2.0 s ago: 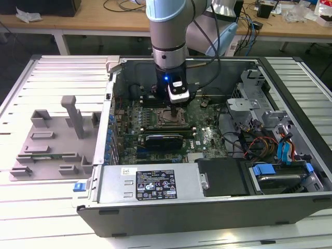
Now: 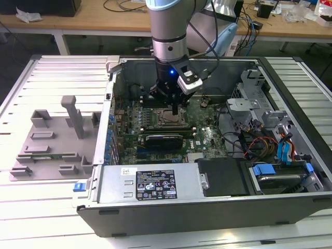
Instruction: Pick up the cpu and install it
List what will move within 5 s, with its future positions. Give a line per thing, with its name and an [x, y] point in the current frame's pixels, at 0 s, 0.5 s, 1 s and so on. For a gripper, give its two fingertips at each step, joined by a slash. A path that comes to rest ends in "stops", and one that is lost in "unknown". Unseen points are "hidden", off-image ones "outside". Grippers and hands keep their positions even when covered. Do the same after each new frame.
gripper: [176, 114]/[175, 114] [173, 114]/[173, 114] [173, 112]/[172, 112] [169, 113]/[169, 113] [172, 113]/[172, 113] stops

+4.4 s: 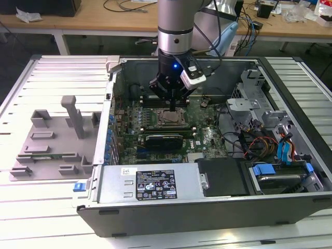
gripper: [173, 110]/[173, 110] [173, 111]/[173, 111] [173, 112]/[173, 112] [173, 112]/[173, 112] [173, 115]/[173, 115] [174, 120]/[174, 120] [172, 122]/[172, 122] [170, 124]/[169, 124] [167, 125]/[167, 125] stops

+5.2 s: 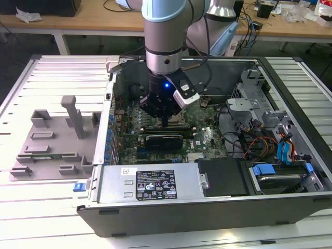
gripper: [165, 126]/[165, 126] [165, 126]/[164, 126] [164, 126]/[164, 126] [164, 126]/[164, 126] [162, 126]/[162, 126] [161, 126]/[161, 126] stops

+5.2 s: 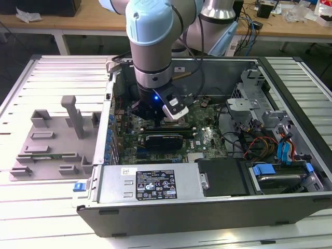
gripper: [158, 125]/[158, 125] [157, 125]/[157, 125] [158, 117]/[157, 117] [164, 113]/[164, 113] [166, 115]/[165, 115] [166, 120]/[166, 120] [162, 125]/[162, 125] [160, 126]/[160, 126] stops

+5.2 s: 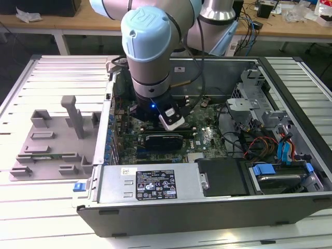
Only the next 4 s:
gripper: [157, 125]/[157, 125] [155, 125]/[154, 125] [155, 125]/[154, 125] [160, 122]/[160, 122] [167, 121]/[167, 121] [169, 118]/[169, 118] [171, 115]/[171, 115] [171, 112]/[171, 112] [171, 112]/[171, 112]

